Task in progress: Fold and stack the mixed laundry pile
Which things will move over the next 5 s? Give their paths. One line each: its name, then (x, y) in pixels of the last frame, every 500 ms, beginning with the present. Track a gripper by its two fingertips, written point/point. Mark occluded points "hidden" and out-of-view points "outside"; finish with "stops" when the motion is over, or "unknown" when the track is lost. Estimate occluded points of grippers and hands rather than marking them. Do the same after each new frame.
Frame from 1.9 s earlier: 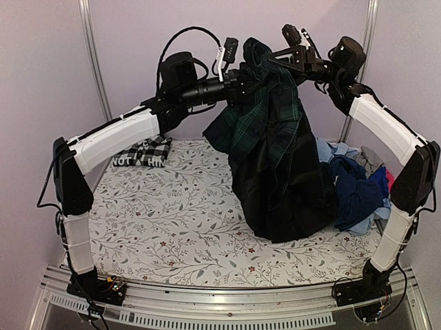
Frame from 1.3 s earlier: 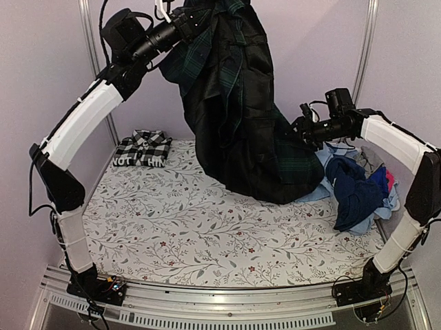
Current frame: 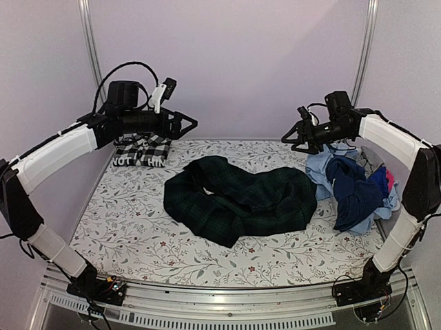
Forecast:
green plaid pleated skirt: (238, 199) (238, 199) (238, 199) (238, 199) (238, 199) (240, 199) (242, 198) (243, 200) (244, 203) (245, 202) (248, 173)
robot's left gripper: (180, 118)/(197, 125) (177, 164)/(194, 162) (162, 162)/(178, 156) (157, 158)/(173, 151) (156, 158)/(171, 150) (157, 158)/(172, 150) (153, 154)/(169, 149) (166, 167)/(180, 177) (182, 173)/(192, 192) (190, 172)/(195, 181) (188, 119)/(188, 119)
robot's right gripper: (281, 141)/(291, 149) (245, 189)/(258, 189) (256, 206)/(266, 192) (256, 210)/(262, 191) (253, 218)/(257, 198) (251, 215)/(254, 198) (251, 171)/(251, 169) (267, 143)/(268, 141) (274, 143)/(275, 141) (277, 141)/(279, 139) (297, 101)/(299, 100)

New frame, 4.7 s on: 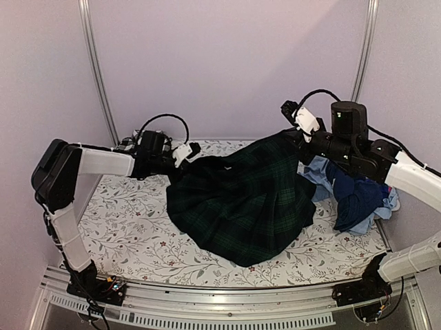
green plaid pleated skirt: (245, 200) (244, 161) (234, 136) (228, 187) (227, 218) (227, 219) (227, 219) (227, 219) (227, 219) (227, 206) (226, 128)
robot's left gripper: (194, 169)/(194, 169) (176, 75)/(176, 75) (156, 88)/(156, 88) (163, 116)/(169, 118) (145, 141)/(166, 140) (175, 199)/(195, 199) (159, 186)/(180, 182) (169, 170)/(182, 167) (176, 174)/(186, 171) (185, 169)/(185, 169) (158, 88)/(158, 88)
robot's right gripper: (283, 134)/(284, 133) (303, 58)/(305, 57) (291, 66)/(292, 65) (276, 92)/(285, 89) (266, 142)/(280, 142) (259, 197)/(268, 197) (262, 209)/(269, 209) (268, 159)/(278, 162) (268, 177)/(277, 179) (268, 172)/(269, 172) (282, 83)/(283, 83)

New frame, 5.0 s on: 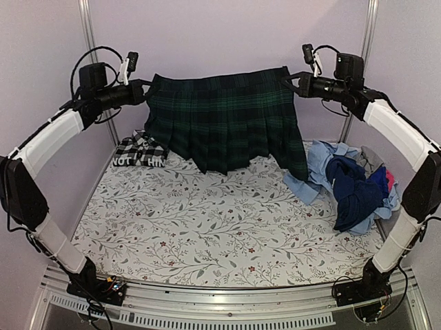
green plaid pleated skirt: (226, 120) (205, 131) (216, 209) (216, 208) (217, 210) (220, 217) (224, 214) (227, 209) (224, 206) (205, 194) (205, 193)
robot's left gripper: (157, 87)/(157, 87) (123, 64)/(123, 64) (152, 121)/(170, 117) (157, 167)/(177, 165) (161, 192)/(181, 188) (168, 194)/(188, 190) (201, 166)/(218, 164) (192, 160)/(211, 158) (192, 198)/(213, 199) (191, 166)/(210, 165) (175, 179)/(193, 183)
robot's right gripper: (283, 81)/(283, 81) (286, 60)/(287, 60) (272, 128)/(284, 134) (250, 157)/(258, 159) (251, 198)/(259, 200) (258, 216)/(266, 217) (248, 235)/(255, 236) (242, 200)/(250, 202) (262, 212)/(270, 213) (225, 226)/(233, 227) (243, 213)/(249, 207)

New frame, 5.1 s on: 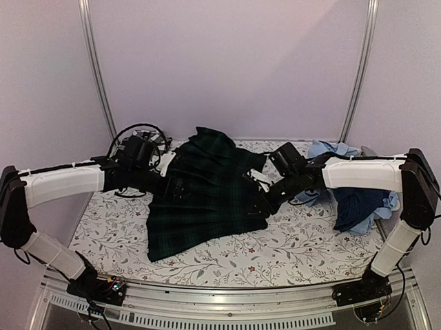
green plaid pleated skirt: (205, 192) (205, 192) (205, 191) (206, 192) (211, 200) (212, 205) (213, 205) (214, 206) (211, 197) (211, 185) (217, 181)
robot's left gripper: (177, 188)/(194, 195) (181, 235)/(194, 246) (174, 252)/(188, 263) (171, 250)/(176, 253) (170, 246)/(176, 249) (162, 269)/(175, 281) (167, 265)/(176, 274) (177, 261)/(177, 261) (169, 235)/(169, 235) (184, 150)/(184, 150) (219, 130)/(221, 131)
robot's right gripper: (245, 216)/(250, 209) (251, 233)/(254, 223) (247, 233)/(249, 228) (246, 230)/(246, 229) (251, 242)/(251, 241) (254, 249)/(254, 249) (254, 251)/(254, 250) (255, 251)/(255, 250) (250, 232)/(250, 231) (253, 187)/(254, 187) (268, 173)/(269, 173)

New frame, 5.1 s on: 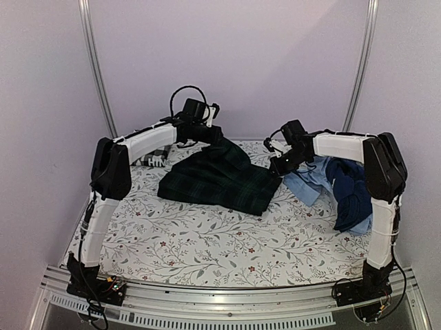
green plaid pleated skirt: (219, 180) (216, 179) (208, 194) (210, 198) (212, 201) (214, 204) (214, 204) (215, 203) stops
robot's left gripper: (211, 134)/(221, 136) (181, 167)/(195, 168) (164, 206)/(177, 202) (174, 195)/(186, 193) (175, 164)/(189, 162) (222, 201)/(236, 202) (228, 199)/(240, 201) (239, 199)/(239, 199) (251, 192)/(251, 192) (235, 188)/(245, 186) (181, 200)/(192, 196)
robot's right gripper: (269, 174)/(269, 174) (265, 182)/(265, 181) (238, 221)/(238, 221) (244, 221)/(249, 220) (253, 201)/(259, 204) (248, 204)/(255, 211) (247, 208)/(252, 214) (248, 213)/(249, 214) (247, 212)/(249, 214) (257, 201)/(263, 206) (244, 171)/(250, 176)

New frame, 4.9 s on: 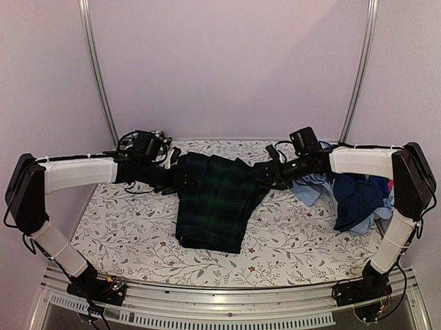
green plaid pleated skirt: (218, 201) (216, 201) (220, 201) (221, 201) (221, 201) (221, 201) (221, 201) (221, 201) (221, 203) (229, 219) (232, 223)
robot's left gripper: (185, 189)/(197, 185) (196, 222)/(204, 221) (195, 203)/(214, 204) (191, 178)/(203, 169) (190, 174)/(208, 172) (195, 218)/(214, 242) (199, 233)/(211, 259) (209, 229)/(215, 242) (213, 236)/(213, 237) (218, 252)/(218, 253) (221, 232)/(221, 233)
robot's right gripper: (252, 182)/(259, 186) (230, 202)/(236, 206) (244, 202)/(250, 204) (232, 171)/(237, 174) (240, 194)/(246, 197) (230, 182)/(234, 183) (222, 215)/(225, 215) (223, 220)/(227, 221) (224, 220)/(228, 221) (223, 160)/(231, 161) (220, 202)/(227, 200)

